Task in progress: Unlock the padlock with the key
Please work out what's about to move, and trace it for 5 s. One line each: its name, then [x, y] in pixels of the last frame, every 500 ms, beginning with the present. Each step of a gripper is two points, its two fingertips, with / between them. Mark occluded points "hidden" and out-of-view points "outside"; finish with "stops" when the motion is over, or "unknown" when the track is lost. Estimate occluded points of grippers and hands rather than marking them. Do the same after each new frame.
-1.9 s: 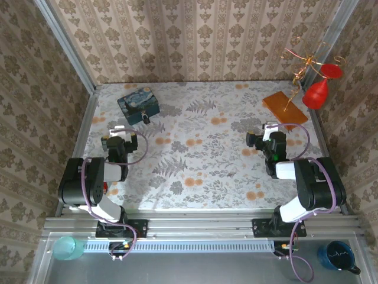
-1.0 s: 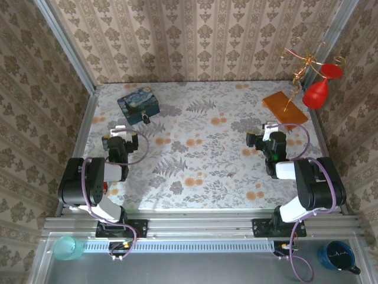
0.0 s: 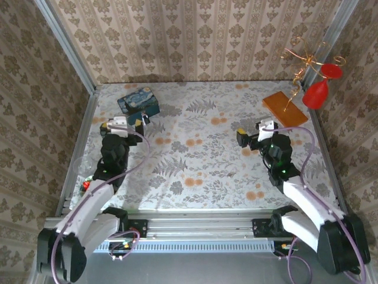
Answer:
small silver key: [231, 175] [231, 175] hidden hidden hidden hidden hidden hidden hidden hidden [198, 156]
robot's left gripper: [112, 122]/[136, 121] [106, 149]/[124, 139] [137, 161]/[155, 158] [142, 158]/[160, 156] [141, 156]/[158, 154] [140, 156]/[157, 154] [140, 156]/[157, 154] [140, 155]/[157, 154] [139, 156]/[157, 154] [139, 157]/[157, 155] [165, 152]/[177, 150]
robot's right gripper: [241, 128]/[263, 122] [254, 128]/[272, 133] [233, 159]/[246, 164] [228, 171]/[237, 174] [229, 172]/[235, 174] [225, 173]/[229, 174] [222, 176]/[228, 177] [223, 181]/[230, 182] [226, 180]/[227, 180] [218, 171]/[219, 171] [199, 158]/[200, 158]

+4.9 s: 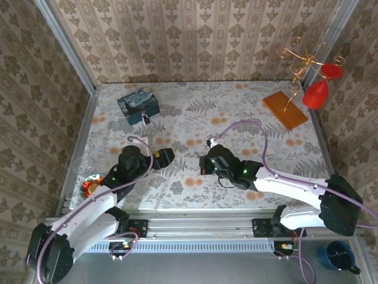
small silver key: [199, 157] [193, 155] [189, 154] [188, 150] [186, 145] [185, 139] [185, 139] [185, 138] [186, 138] [187, 138] [195, 142]
robot's left gripper: [161, 152]/[173, 150] [176, 151]/[186, 149] [184, 147]/[191, 145] [186, 145]/[188, 144] [180, 138]/[180, 138] [183, 133]/[183, 133] [184, 131]/[184, 131] [185, 131]/[185, 131] [185, 131]/[185, 131] [185, 130]/[185, 130] [164, 115]/[173, 112]
robot's right gripper: [201, 159]/[202, 159] [193, 156]/[193, 156] [188, 155]/[188, 155] [189, 153]/[190, 153] [191, 142]/[200, 143] [188, 135]/[193, 136] [186, 136]/[189, 137] [186, 136]/[188, 137] [186, 137]/[187, 138] [186, 137]/[186, 137] [197, 140]/[197, 140]

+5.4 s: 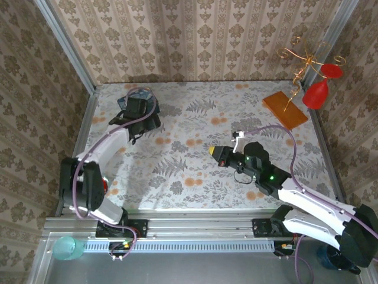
blue Starry Night tin box: [138, 106] [138, 106] [138, 106] [138, 106] [139, 107] [154, 118] [175, 134] [178, 139] [181, 144] [184, 148] [186, 145]
small silver key: [209, 148] [210, 151] [211, 154] [213, 152] [219, 152] [222, 155] [223, 159] [221, 158] [220, 157] stops
robot's left gripper: [143, 126]/[156, 121] [142, 123]/[155, 119] [140, 121]/[152, 117] [143, 121]/[151, 117] [144, 121]/[149, 119] [153, 133]/[158, 132] [176, 151]/[182, 151] [185, 165]/[191, 165] [179, 164]/[191, 165] [174, 169]/[184, 170] [182, 165]/[189, 166]
robot's right gripper: [211, 148]/[211, 148] [213, 156]/[214, 156] [213, 156]/[213, 156] [214, 154]/[214, 154] [223, 152]/[223, 152] [224, 155]/[224, 155] [225, 161]/[225, 161] [224, 164]/[225, 164] [222, 159]/[223, 159] stops

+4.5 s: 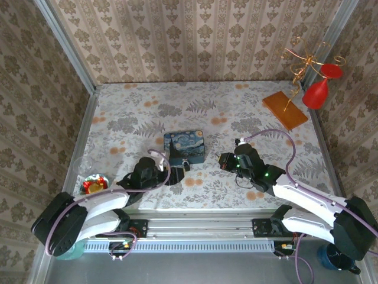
blue Starry Night tin box: [184, 148] [186, 145] [187, 144] [187, 143] [187, 142] [187, 140] [187, 138] stops
small black padlock: [186, 166] [188, 163] [190, 162] [191, 161] [191, 159] [191, 156] [191, 155] [191, 154] stops
small silver key: [219, 156] [219, 156] [218, 156] [214, 159] [209, 160] [205, 160] [202, 161] stops
robot's left gripper: [174, 169]/[184, 170] [182, 165]/[189, 166] [188, 161]/[191, 161] [190, 160]/[191, 160] [190, 156]/[191, 155] [191, 155]/[191, 154] [191, 153]/[192, 152] [191, 152]/[192, 151] stops
robot's right gripper: [220, 158]/[221, 158] [220, 158]/[220, 158] [219, 158]/[220, 159] [216, 159]/[216, 159] [212, 162]/[213, 162] [207, 160]/[208, 160] [204, 162]/[204, 162] stops

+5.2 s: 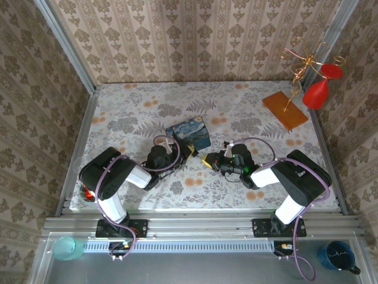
small silver key: [201, 158] [201, 158] [201, 157] [200, 156] [201, 154] [202, 152] [201, 152] [198, 152] [197, 152] [199, 155] [198, 166]
robot's right gripper: [203, 159]/[203, 159] [203, 159]/[203, 159] [203, 158]/[203, 158] [203, 156]/[203, 157] [204, 154]/[204, 154] [204, 152]/[204, 153] [203, 152]/[203, 152] [201, 151]/[201, 152] [198, 152]/[198, 152] [199, 155]/[204, 159] [200, 169]/[208, 165]

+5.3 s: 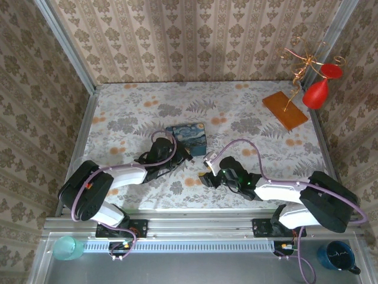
small black padlock: [188, 157] [191, 159] [190, 159] [190, 160] [190, 160] [190, 161] [190, 164] stops
small silver key: [198, 173] [195, 169] [193, 168] [192, 167] [191, 165] [191, 166] [192, 168] stops
robot's left gripper: [188, 154]/[188, 153] [190, 157]/[191, 156] [189, 159]/[190, 158] stops
robot's right gripper: [200, 174]/[207, 167] [197, 172]/[202, 165] [193, 170]/[198, 164] [192, 167]/[196, 163] [193, 167]/[195, 165] [192, 168]/[195, 166] [190, 171]/[193, 170] [188, 173]/[191, 173] [189, 171]/[194, 170] [199, 170]/[206, 167] [191, 172]/[197, 167]

